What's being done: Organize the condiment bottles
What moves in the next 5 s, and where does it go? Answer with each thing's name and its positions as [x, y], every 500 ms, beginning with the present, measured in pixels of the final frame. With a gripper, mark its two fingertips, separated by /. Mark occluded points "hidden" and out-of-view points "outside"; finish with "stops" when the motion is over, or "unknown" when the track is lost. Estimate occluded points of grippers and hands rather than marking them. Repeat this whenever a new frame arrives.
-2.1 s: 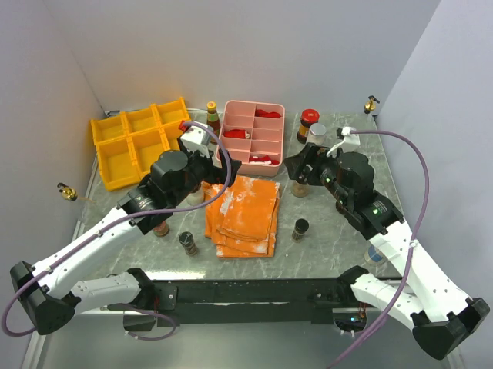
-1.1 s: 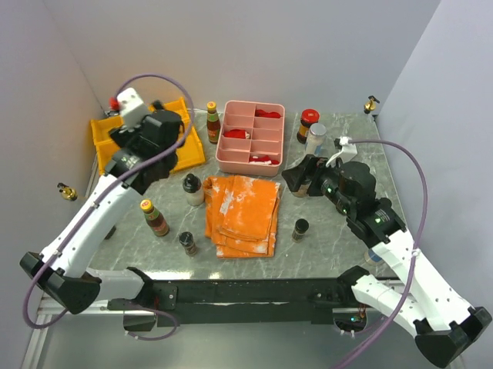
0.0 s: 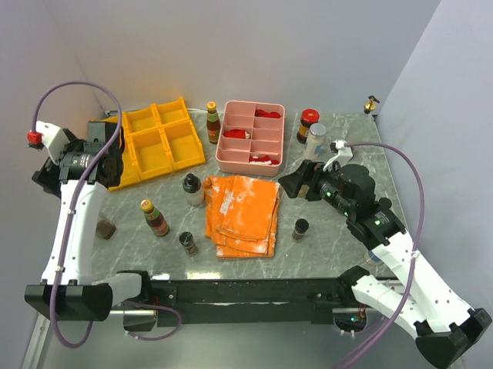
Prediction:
glass oil bottle with gold spout: [90, 212] [90, 212] [90, 212] [90, 212] [89, 205] [89, 175] [93, 154] hidden [92, 101] [98, 104] [102, 106]
robot's left gripper: [46, 190]/[63, 161] [62, 212]/[73, 183] [67, 211]/[76, 184] [68, 201]/[72, 190] [66, 194]/[72, 184] [69, 163]/[79, 154] [86, 124]/[96, 119] [84, 83]/[94, 79] [74, 79]/[85, 75] [84, 88]/[93, 85] [89, 89]/[98, 86]
robot's right gripper: [280, 179]/[302, 178] [280, 181]/[302, 181] [284, 180]/[306, 180] [287, 179]/[309, 179] [289, 180]/[312, 180] [288, 180]/[310, 179] [281, 181]/[301, 178] [276, 182]/[295, 179] [273, 183]/[292, 180] stops

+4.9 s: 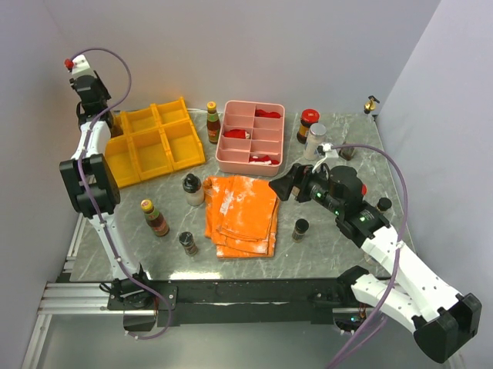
robot's left gripper: [89, 89]/[98, 86] [82, 87]/[103, 80] [77, 68]/[105, 60] [91, 84]/[120, 73] [67, 85]/[90, 69] [75, 92]/[95, 81] [84, 97]/[103, 87] [86, 96]/[105, 87] [91, 95]/[103, 91] [94, 102]/[107, 97] [94, 105]/[107, 100]

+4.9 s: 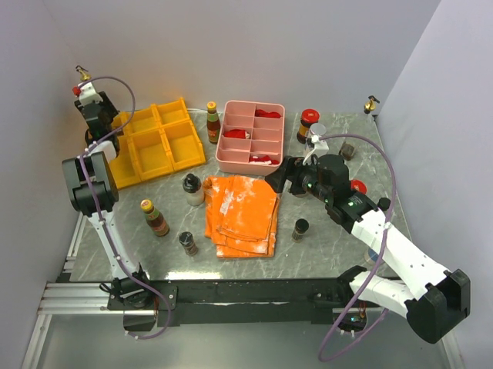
robot's left gripper: [93, 104]/[107, 100] [94, 105]/[107, 100] [94, 104]/[107, 99] [94, 100]/[108, 96] [92, 102]/[108, 96] [88, 105]/[110, 97] [75, 91]/[98, 77] [97, 136]/[117, 118] [122, 172]/[150, 158] [131, 203]/[154, 188] [142, 209]/[155, 199]

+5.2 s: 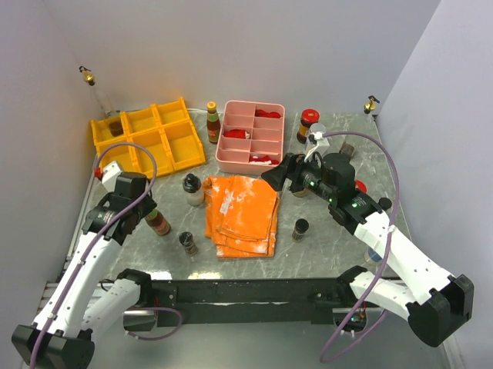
yellow-capped sauce bottle: [156, 219] [146, 195] [137, 155] [128, 111] [136, 107] stops
robot's left gripper: [141, 207]/[149, 201] [136, 193]/[146, 187] [135, 128]/[145, 124] [118, 91]/[127, 87] [127, 87]/[135, 83] [123, 87]/[131, 84] [128, 92]/[136, 89] [118, 82]/[139, 76] [110, 65]/[133, 58] [176, 94]/[197, 94] [197, 102]/[217, 105]
robot's right gripper: [263, 174]/[281, 172] [263, 174]/[282, 171] [265, 173]/[284, 170] [266, 172]/[285, 170] [266, 173]/[285, 171] [266, 170]/[286, 168] [265, 169]/[285, 168] [267, 167]/[289, 165] [270, 167]/[292, 164] [272, 169]/[292, 166] [272, 171]/[292, 168]

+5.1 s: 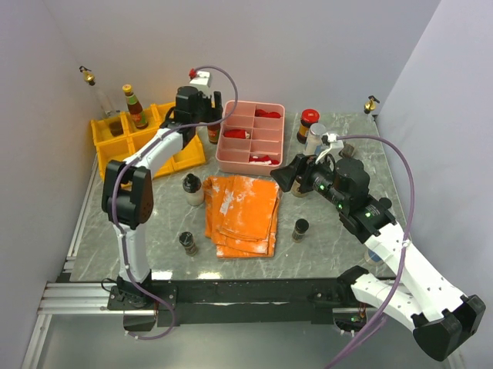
yellow-capped sauce bottle: [213, 124] [213, 124] [213, 124] [204, 107] [161, 95] [139, 110] [138, 113] [137, 115] [137, 115] [137, 115] hidden
robot's left gripper: [203, 107]/[222, 109] [209, 106]/[223, 108] [211, 107]/[219, 108] [200, 88]/[208, 89] [152, 75]/[162, 74] [130, 92]/[140, 91] [127, 93]/[135, 92] [128, 100]/[136, 98] [124, 99]/[140, 95] [121, 96]/[143, 89] [146, 122]/[172, 114]

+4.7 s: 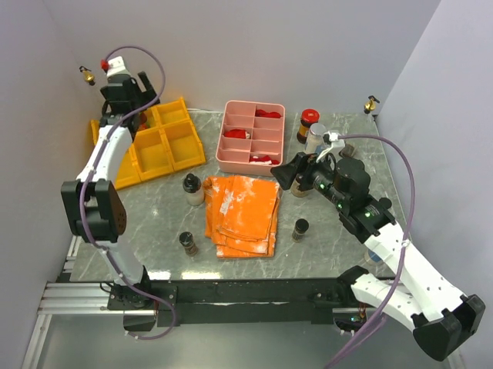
white shaker with black lid: [193, 190] [193, 190] [193, 190] [193, 190] [193, 190] [191, 176] [182, 114] [173, 104] [173, 102] [173, 106] [173, 108]
robot's left gripper: [129, 103]/[153, 94] [155, 144]/[181, 137] [179, 175]/[204, 174] [180, 180]/[205, 179] [182, 184]/[202, 183] [184, 177]/[200, 176] [172, 110]/[188, 108] [163, 102]/[178, 100] [162, 98]/[177, 96] [162, 104]/[176, 102] [163, 104]/[177, 103]

